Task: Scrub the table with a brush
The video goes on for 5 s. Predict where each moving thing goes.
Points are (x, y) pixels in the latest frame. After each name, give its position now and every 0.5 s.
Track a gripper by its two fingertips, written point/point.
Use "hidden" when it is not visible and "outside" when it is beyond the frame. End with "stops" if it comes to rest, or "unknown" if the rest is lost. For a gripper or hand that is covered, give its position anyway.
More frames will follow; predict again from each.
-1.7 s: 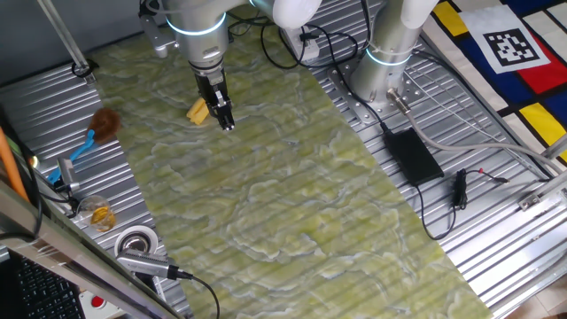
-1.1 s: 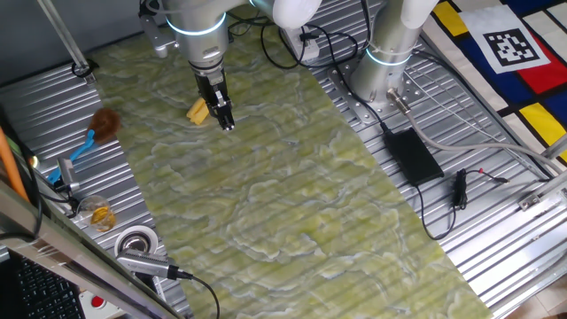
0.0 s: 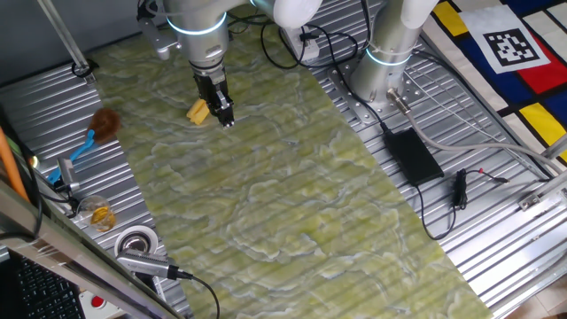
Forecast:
gripper: (226, 127)/(211, 105) (223, 122)/(215, 114) (217, 115)/(217, 115) (202, 98)/(202, 98) (200, 89)/(200, 89) (201, 88)/(201, 88) (200, 88)/(200, 88) (198, 86)/(198, 86) (187, 68)/(187, 68) (195, 72)/(189, 71) (206, 83)/(200, 82)

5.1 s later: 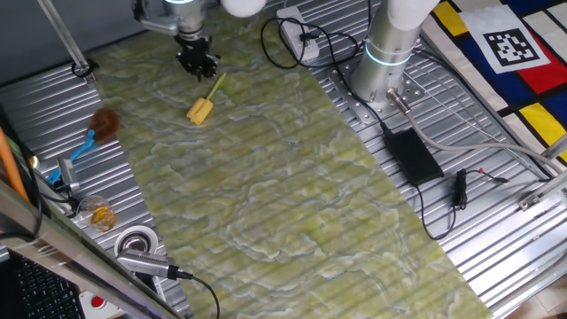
gripper: (205, 83)/(199, 82) (214, 87)/(208, 85) (217, 90)/(210, 88) stops

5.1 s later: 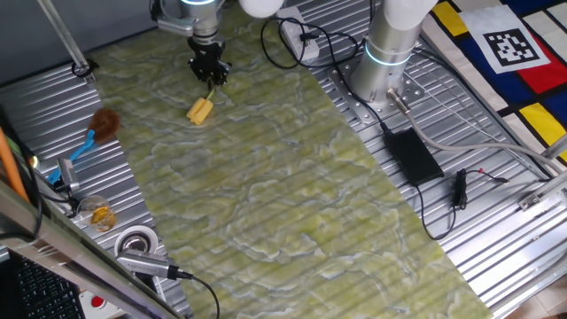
yellow sponge brush with green handle: (206, 101) (206, 101) (206, 101) (206, 101) (206, 102) (204, 103) (202, 109) (207, 128) stops
gripper: (216, 92)/(210, 91) (216, 93)/(210, 91) (216, 94)/(210, 93) (217, 96)/(211, 94) (213, 95)/(212, 95) (211, 94)/(210, 94) (210, 102)/(209, 102) (215, 118)/(214, 117) (214, 119)/(213, 118) (213, 119)/(212, 118) (216, 124)/(215, 124)

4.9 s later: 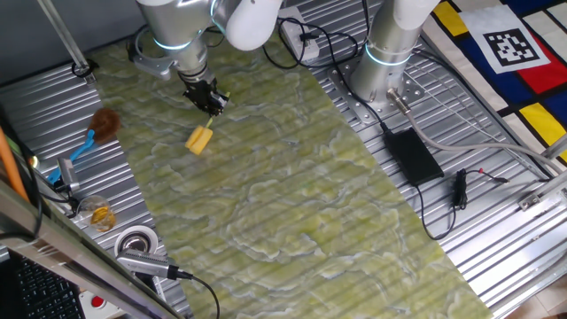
yellow sponge brush with green handle: (206, 128) (211, 142) (218, 153) (225, 161) (228, 165) (225, 165) (217, 157) (213, 150) (210, 147) (211, 149) (220, 158)
gripper: (215, 119)/(214, 118) (219, 130)/(218, 129) (227, 143)/(226, 142) (236, 153)/(235, 152) (241, 159)/(240, 159) (238, 157)/(237, 157) (227, 148)/(226, 147) (217, 137)/(216, 136) (217, 136)/(216, 136) (217, 137)/(216, 136) (229, 149)/(228, 148)

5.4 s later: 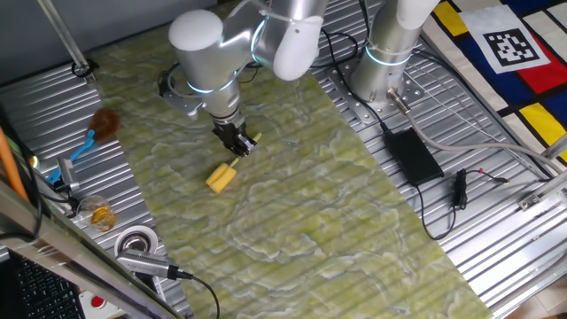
yellow sponge brush with green handle: (230, 167) (230, 167) (226, 165) (216, 156) (214, 153) (219, 160) (223, 166) (225, 171) (227, 175) (233, 181) (240, 186)
gripper: (241, 158)/(240, 157) (241, 159)/(240, 158) (237, 156)/(237, 156) (225, 147)/(224, 147) (221, 143)/(220, 143) (231, 154)/(230, 153) (236, 164)/(235, 163) (236, 167)/(236, 166) (236, 166)/(235, 166) (236, 166)/(235, 165) (246, 176)/(245, 176)

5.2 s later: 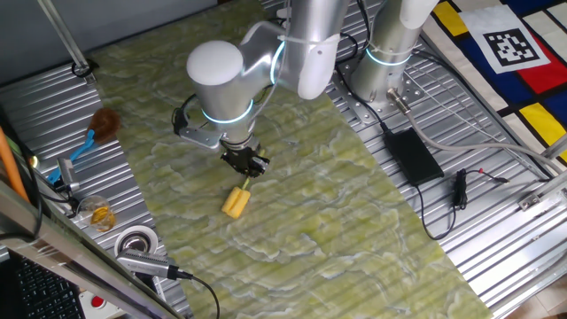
yellow sponge brush with green handle: (243, 189) (235, 183) (227, 171) (229, 171) (230, 171) (239, 183) (246, 191) (239, 183) (233, 171) (237, 160) (242, 156)
gripper: (250, 178)/(249, 177) (246, 174)/(245, 173) (235, 162)/(234, 161) (235, 155)/(234, 154) (242, 164)/(241, 164) (252, 177)/(251, 176) (260, 185)/(259, 184) (251, 177)/(250, 176) (243, 162)/(242, 162) (246, 149)/(245, 148) (255, 151)/(254, 151)

